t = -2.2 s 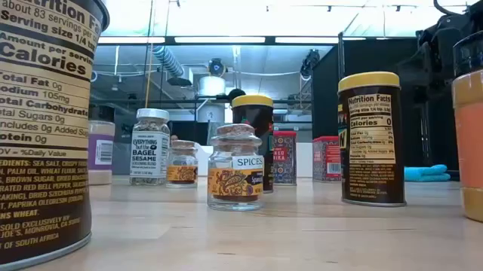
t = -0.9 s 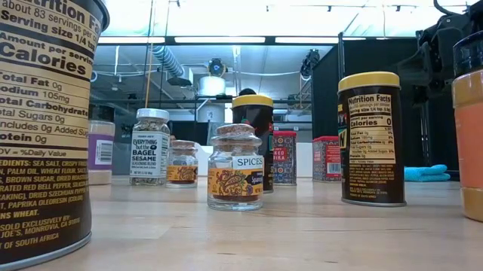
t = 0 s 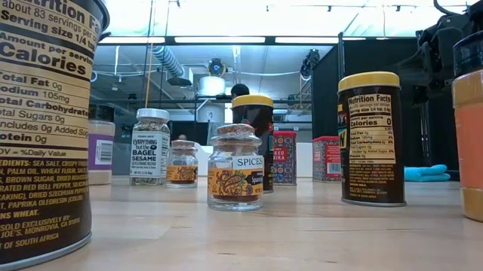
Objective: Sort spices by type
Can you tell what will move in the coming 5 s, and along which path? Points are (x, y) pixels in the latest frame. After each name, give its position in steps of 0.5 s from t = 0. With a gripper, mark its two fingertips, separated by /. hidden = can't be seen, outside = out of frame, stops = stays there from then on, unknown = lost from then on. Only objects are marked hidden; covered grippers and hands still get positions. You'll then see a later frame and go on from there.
robot's left gripper: (109, 32)/outside outside (113, 24)/outside (125, 50)/(133, 41) (118, 52)/(124, 34) (105, 66)/(95, 49) (104, 98)/(88, 88) (109, 105)/(92, 97) (118, 109)/(104, 101) (109, 121)/(94, 113) (101, 131)/(85, 123)
robot's right gripper: (372, 79)/(369, 92) (372, 79)/(369, 92) (372, 78)/(369, 92) (372, 78)/(369, 92) (373, 44)/(368, 71) outside/(373, 25) (370, 14)/(367, 37) (362, 27)/(360, 46) stops

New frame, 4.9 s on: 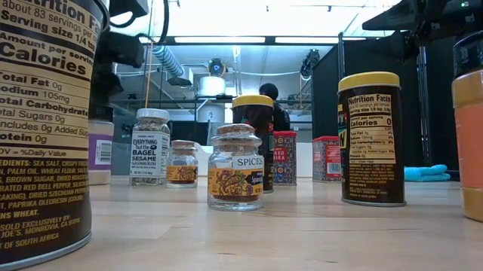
purple-label spice jar with black lid: (97, 145) (98, 145) (102, 142) (121, 118) (134, 114) (133, 119) (134, 126) (132, 139) (131, 148) stops
robot's left gripper: (103, 128)/(87, 120) (105, 129)/(94, 123) (105, 127)/(98, 122) (127, 103)/(131, 98) (132, 103)/(141, 102) (131, 106)/(142, 106) (130, 112)/(142, 112) (129, 130)/(139, 132) (127, 139)/(138, 141) (126, 138)/(143, 141) (126, 138)/(143, 141)
robot's right gripper: (360, 29)/(359, 49) (360, 29)/(359, 49) (360, 29)/(359, 49) (360, 30)/(359, 50) (361, 34)/(360, 53) (361, 35)/(360, 54) (361, 36)/(360, 55) stops

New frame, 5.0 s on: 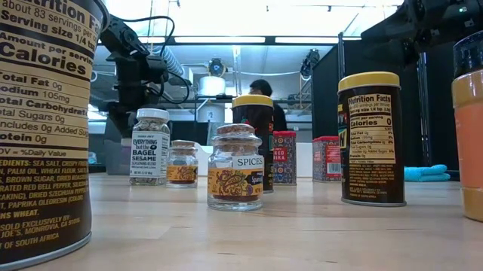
robot's left gripper: (126, 137)/(142, 141) (125, 137)/(140, 141) (141, 119)/(155, 122) (182, 80)/(191, 68) (195, 57)/(196, 40) (179, 49)/(180, 32) (147, 94)/(145, 88) (151, 107)/(144, 103) (163, 104)/(152, 97) (159, 117)/(147, 110) (162, 121)/(150, 114)
robot's right gripper: (359, 39)/(359, 58) (359, 39)/(359, 58) (359, 39)/(359, 58) (359, 39)/(359, 58) (359, 39)/(359, 58) (358, 42)/(358, 60) (355, 51)/(355, 67) stops

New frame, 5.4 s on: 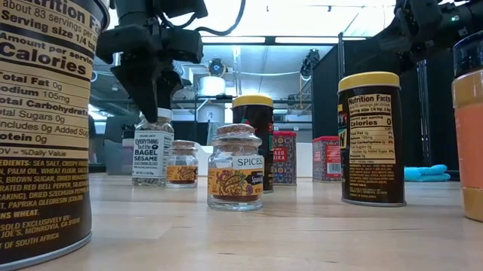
bagel seasoning jar with white lid: (153, 147) (152, 146) (146, 143) (150, 129) (163, 109) (163, 104) (162, 112) (163, 126) (160, 137) (158, 148) (158, 153)
robot's left gripper: (167, 127)/(154, 121) (162, 137)/(149, 133) (157, 136)/(148, 133) (154, 118)/(156, 114) (169, 92)/(177, 90) (158, 99)/(167, 99) (159, 103)/(167, 103) (164, 121)/(167, 122) (157, 133)/(160, 133) (157, 146)/(159, 146) (159, 141)/(161, 143)
robot's right gripper: (354, 53)/(355, 69) (353, 56)/(354, 72) (352, 56)/(354, 72) (352, 56)/(354, 72) (352, 56)/(354, 72) (352, 56)/(354, 72) (352, 56)/(354, 72) (352, 56)/(354, 73) (352, 57)/(354, 74) (349, 67)/(352, 82) (347, 70)/(351, 86)

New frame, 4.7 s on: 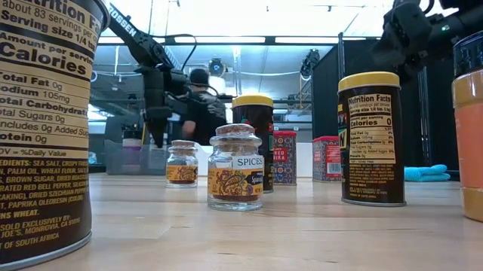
robot's left gripper: (158, 146)/(159, 147) (160, 135)/(162, 136) (183, 83)/(187, 79) (186, 29)/(186, 12) outside outside outside (81, 49)/(24, 5) (74, 86)/(10, 47) (67, 132)/(1, 111) (73, 135)/(25, 119)

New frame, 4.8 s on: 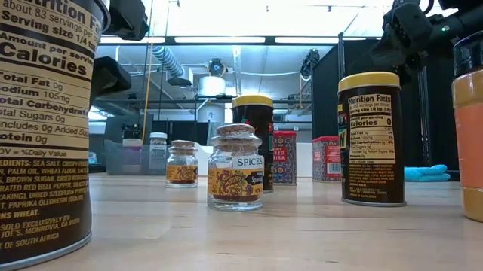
bagel seasoning jar with white lid: hidden hidden (88, 132) (107, 105) (150, 102) (163, 111) (160, 110) (157, 119) (157, 132) (156, 145) (156, 149)
robot's left gripper: (72, 137)/(12, 117) (75, 134)/(35, 120) (94, 133)/(69, 117) (114, 109)/(100, 90) (158, 100)/(160, 91) (165, 110)/(174, 109) (160, 102)/(172, 103) (153, 115)/(167, 117) (152, 132)/(167, 134) (152, 141)/(167, 141) (151, 151)/(166, 150)
robot's right gripper: (348, 71)/(351, 87) (350, 76)/(353, 91) (350, 76)/(353, 91) (352, 80)/(354, 93) (352, 80)/(354, 93) (351, 79)/(355, 93) (351, 80)/(355, 93) (351, 80)/(355, 93) (350, 86)/(354, 98) (349, 97)/(354, 106) (349, 96)/(354, 106)

